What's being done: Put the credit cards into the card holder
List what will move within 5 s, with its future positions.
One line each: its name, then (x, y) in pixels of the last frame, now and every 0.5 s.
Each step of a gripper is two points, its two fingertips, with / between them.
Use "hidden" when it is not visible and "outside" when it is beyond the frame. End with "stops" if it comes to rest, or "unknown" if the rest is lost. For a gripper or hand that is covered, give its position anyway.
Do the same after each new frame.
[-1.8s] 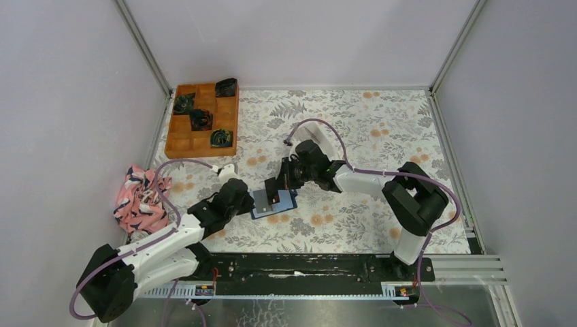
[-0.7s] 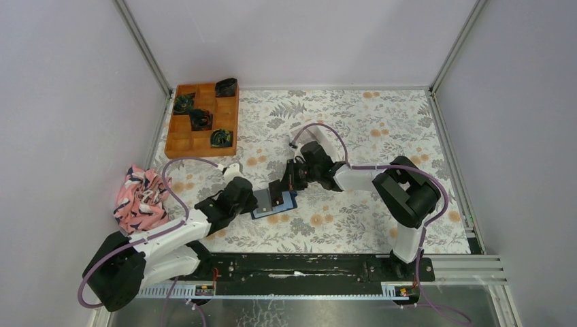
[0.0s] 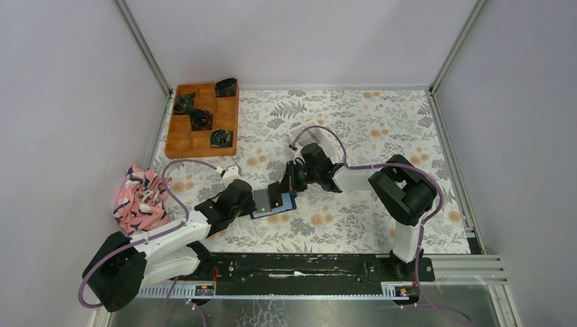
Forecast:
robot's right gripper: (277, 191)/(277, 191) (277, 191)/(277, 191) (277, 190)/(277, 190) (277, 188)/(277, 188) (276, 190)/(276, 190) (277, 192)/(277, 192) (276, 195)/(276, 195) (274, 196)/(274, 196) stops

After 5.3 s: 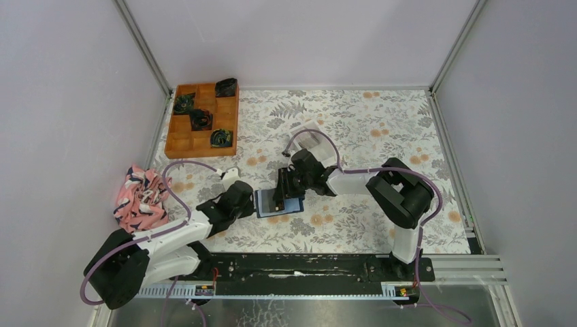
blue card holder: (279, 202) (283, 201) (285, 199) (286, 199) (287, 199) (287, 198) (287, 198) stops
robot's left gripper: (253, 204)/(253, 204) (258, 204)/(258, 204) (260, 203)/(260, 203) (261, 203)/(261, 203) (261, 203)/(261, 203) (262, 202)/(262, 202) (263, 202)/(263, 202) (266, 203)/(266, 203) (266, 203)/(266, 203) stops
robot's right gripper: (274, 198)/(280, 197) (276, 197)/(284, 195) (280, 194)/(289, 191) (279, 194)/(291, 189) (289, 186)/(290, 186) (293, 188)/(293, 188) (292, 190)/(292, 190) (286, 194)/(286, 194) (286, 195)/(286, 195) (288, 196)/(292, 194) (290, 186)/(300, 181)

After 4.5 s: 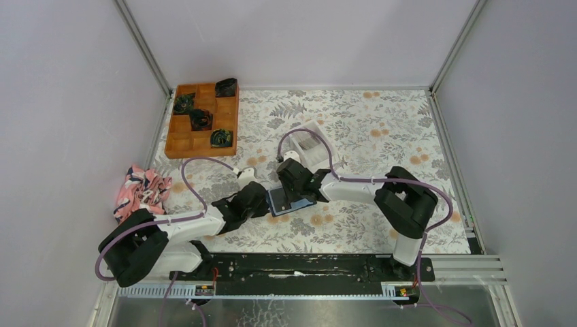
blue card holder: (291, 198) (292, 198) (293, 198) (293, 197) (293, 197) (295, 194) (298, 193) (300, 191) (303, 191) stops
robot's left gripper: (268, 204)/(268, 204) (271, 203)/(271, 203) (271, 202)/(271, 202) (269, 205)/(269, 205) (272, 203)/(272, 203) (274, 199)/(274, 199) (278, 200)/(278, 200) (290, 191)/(290, 191) (298, 195)/(298, 195) (302, 195)/(302, 195) (312, 195)/(312, 195)
robot's right gripper: (288, 195)/(292, 193) (293, 187)/(304, 182) (304, 187)/(317, 180) (312, 187)/(321, 182) (316, 185)/(317, 185) (316, 185)/(316, 185) (315, 186)/(315, 185) (311, 186)/(312, 186) (312, 187)/(312, 187) (315, 191)/(317, 191) (320, 197)/(325, 195)

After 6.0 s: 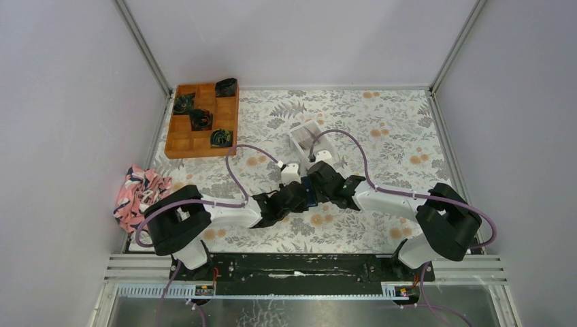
robot's right gripper: (317, 193)/(325, 190) (312, 188)/(320, 185) (312, 189)/(319, 186) (312, 187)/(316, 186) (313, 188)/(316, 187) (311, 187)/(314, 186) (311, 188)/(315, 186) (311, 189)/(314, 188) (309, 189)/(311, 188) stops

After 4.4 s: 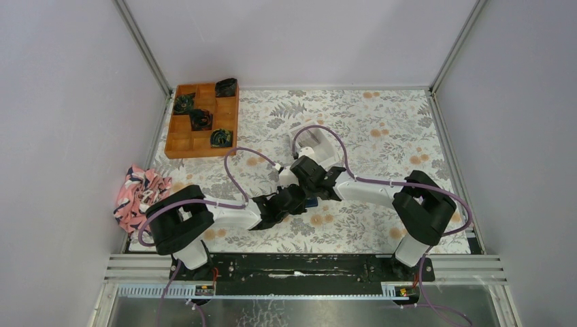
robot's left gripper: (306, 199)/(306, 199) (306, 199)/(306, 199) (300, 200)/(300, 200) (294, 197)/(294, 197) (292, 198)/(292, 198) (292, 197)/(292, 197) (292, 197)/(293, 197) (293, 197)/(293, 197) (293, 196)/(294, 196) (288, 196)/(288, 196) (281, 195)/(281, 195)
robot's right gripper: (309, 190)/(310, 189) (308, 190)/(309, 189) (306, 190)/(307, 190) (306, 190)/(306, 190) (305, 189)/(305, 189) (303, 188)/(304, 188) (302, 187)/(303, 187) (302, 186)/(302, 186) (297, 184)/(297, 184) stops

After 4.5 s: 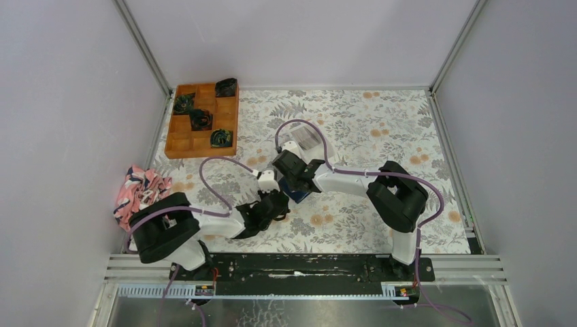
robot's left gripper: (287, 196)/(287, 196) (281, 195)/(281, 195) (282, 192)/(282, 192) (282, 192)/(282, 192) (282, 192)/(282, 192) (282, 191)/(283, 191) (282, 190)/(282, 190) (280, 189)/(280, 189) stops

